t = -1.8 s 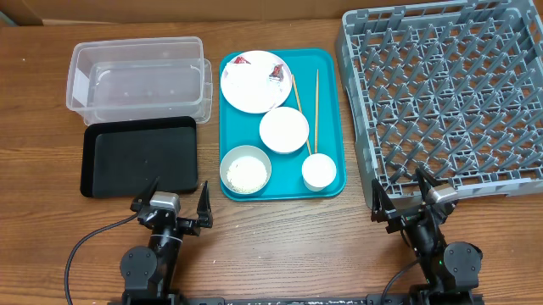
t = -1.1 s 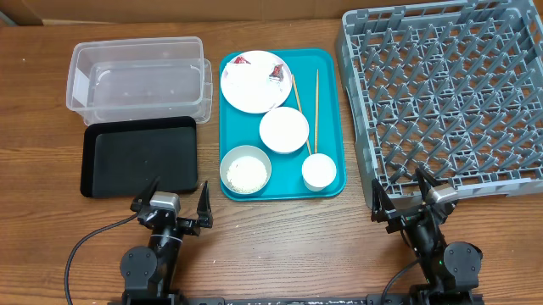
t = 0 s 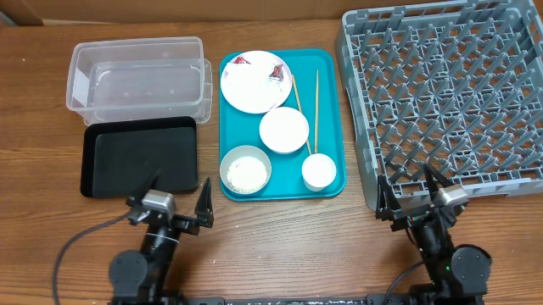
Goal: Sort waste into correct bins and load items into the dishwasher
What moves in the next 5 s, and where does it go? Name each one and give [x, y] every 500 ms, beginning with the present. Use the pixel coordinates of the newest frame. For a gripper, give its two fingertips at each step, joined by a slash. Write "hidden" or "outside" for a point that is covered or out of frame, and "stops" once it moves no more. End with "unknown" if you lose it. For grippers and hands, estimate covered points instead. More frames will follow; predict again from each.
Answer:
crumpled white napkin: [253, 83] [253, 83] [253, 83] [253, 83] [253, 83] [253, 83] [251, 82] [212, 84] [164, 87] [162, 91] [160, 90]
red wrapper: [259, 68] [259, 68] [259, 68] [259, 68] hidden hidden hidden hidden [244, 55] stops
robot's left gripper: [161, 170]/[207, 180] [156, 112]/[206, 123] [189, 46]/[236, 55] [238, 55]/[275, 62] [247, 70]/[281, 79] [251, 79]/[276, 86] [259, 78]/[259, 78] [192, 54]/[192, 54] [153, 80]/[188, 70] [177, 48]/[214, 43] [231, 52]/[266, 58]
robot's right gripper: [380, 175]/[424, 163] [395, 142]/[446, 130] [381, 114]/[428, 107] [371, 129]/[413, 128] stops

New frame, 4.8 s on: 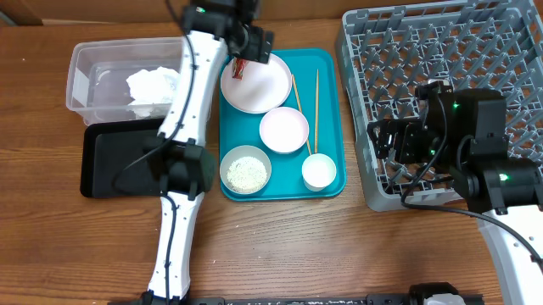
red wrapper: [244, 55] [244, 55] [244, 55] [250, 47] [256, 38] [203, 36] [155, 69] [137, 85] stops
robot's left gripper: [232, 45]/[268, 51] [223, 53]/[258, 58] [229, 68]/[258, 74] [244, 75]/[244, 75] [239, 72]/[239, 72] [180, 77]/[180, 76] [125, 86]/[140, 82] [129, 75]/[167, 66] [171, 73]/[214, 72] [234, 108]/[277, 114] [256, 147]/[299, 150]

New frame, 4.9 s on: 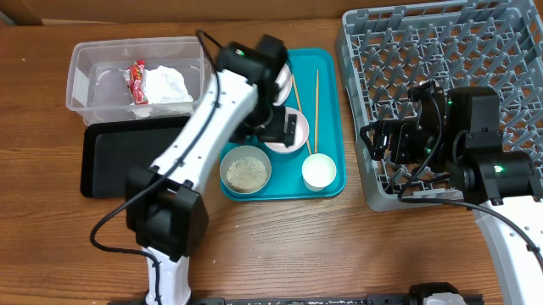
white cup: [318, 171] [318, 171] [309, 169] [305, 170] [315, 171] [321, 172] stops
robot's left gripper: [246, 144]/[288, 146] [270, 156]/[311, 156] [267, 168]/[296, 168] [273, 167]/[300, 166] [280, 163]/[307, 164] [280, 158]/[310, 161] [270, 159]/[295, 160] [270, 170]/[285, 171] [274, 172]/[281, 173] [269, 177]/[281, 182] [265, 175]/[277, 180]

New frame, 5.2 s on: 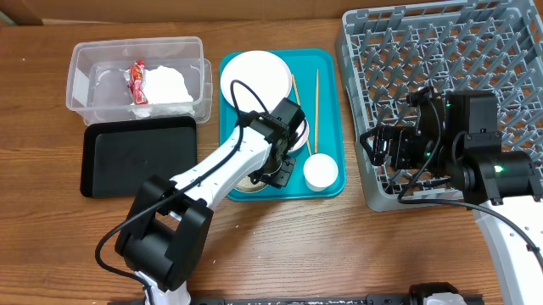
grey bowl: [246, 169] [244, 170] [242, 158] [195, 147] [163, 144] [143, 135] [142, 133] [141, 134] [146, 133] [166, 137] [224, 143]
white rice: [247, 173] [245, 174] [242, 163] [194, 153] [156, 157] [135, 166] [143, 168] stops
robot's left gripper: [266, 175]/[278, 180] [267, 181]/[272, 183] [267, 171]/[267, 171] [214, 145]/[214, 145] [169, 142]/[169, 142] [138, 127]/[138, 127] [135, 126]/[135, 126] [135, 125]/[135, 125] [135, 123]/[135, 123] [161, 126]/[161, 126] [243, 141]/[243, 141]

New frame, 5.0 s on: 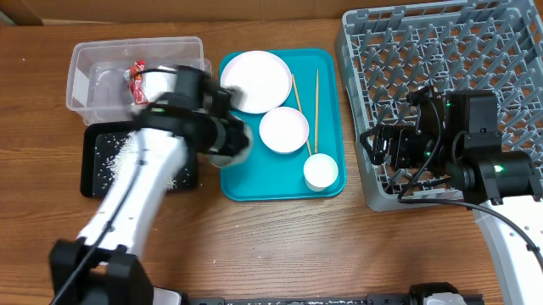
grey bowl: [228, 143] [248, 161] [250, 165] stops
white cup: [321, 172] [321, 172] [321, 172] [321, 172] [321, 172] [321, 172] [320, 171] [316, 156] [305, 125] [304, 109] [304, 107]
robot's left gripper: [248, 144]/[248, 144] [271, 170]/[271, 170] [267, 167]/[277, 171] [267, 168]/[278, 171] [270, 142]/[294, 150] [292, 149]/[322, 164] [301, 168]/[314, 174] [302, 161]/[302, 161] [287, 123]/[287, 123] [292, 114]/[292, 114] [292, 113]/[292, 113]
robot's right gripper: [362, 139]/[401, 138] [362, 138]/[401, 138] [362, 135]/[401, 135] [362, 135]/[401, 135] [362, 135]/[401, 135] [362, 135]/[401, 135] [362, 136]/[401, 136] [360, 135]/[398, 137] [327, 125]/[346, 119] [314, 125]/[322, 107] [310, 116]/[315, 97]

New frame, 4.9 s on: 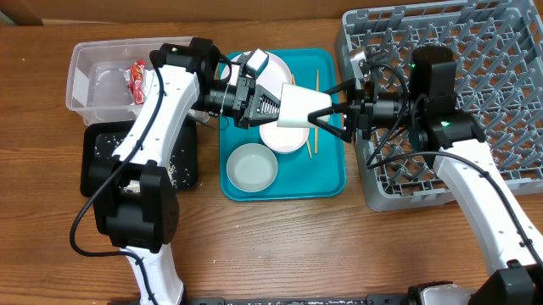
white cup: [304, 107] [303, 108] [294, 108] [320, 96] [388, 141] [409, 172] [400, 177] stops
robot's left gripper: [292, 113]/[292, 113] [292, 113]/[292, 113] [289, 112]/[290, 111] [284, 105]/[291, 102] [249, 101]/[270, 101] [241, 100]/[269, 107] [238, 100]/[267, 107] [224, 76]/[260, 81] [163, 73]/[210, 66] stops
robot's right gripper: [310, 118]/[315, 100] [310, 116]/[314, 101] [302, 118]/[306, 105] [327, 102]/[336, 96] [390, 140]/[413, 150] [402, 166]/[427, 177] [394, 160]/[419, 170] [358, 113]/[385, 119] [309, 119]/[328, 120] [304, 137]/[313, 137] [319, 128]/[319, 128]

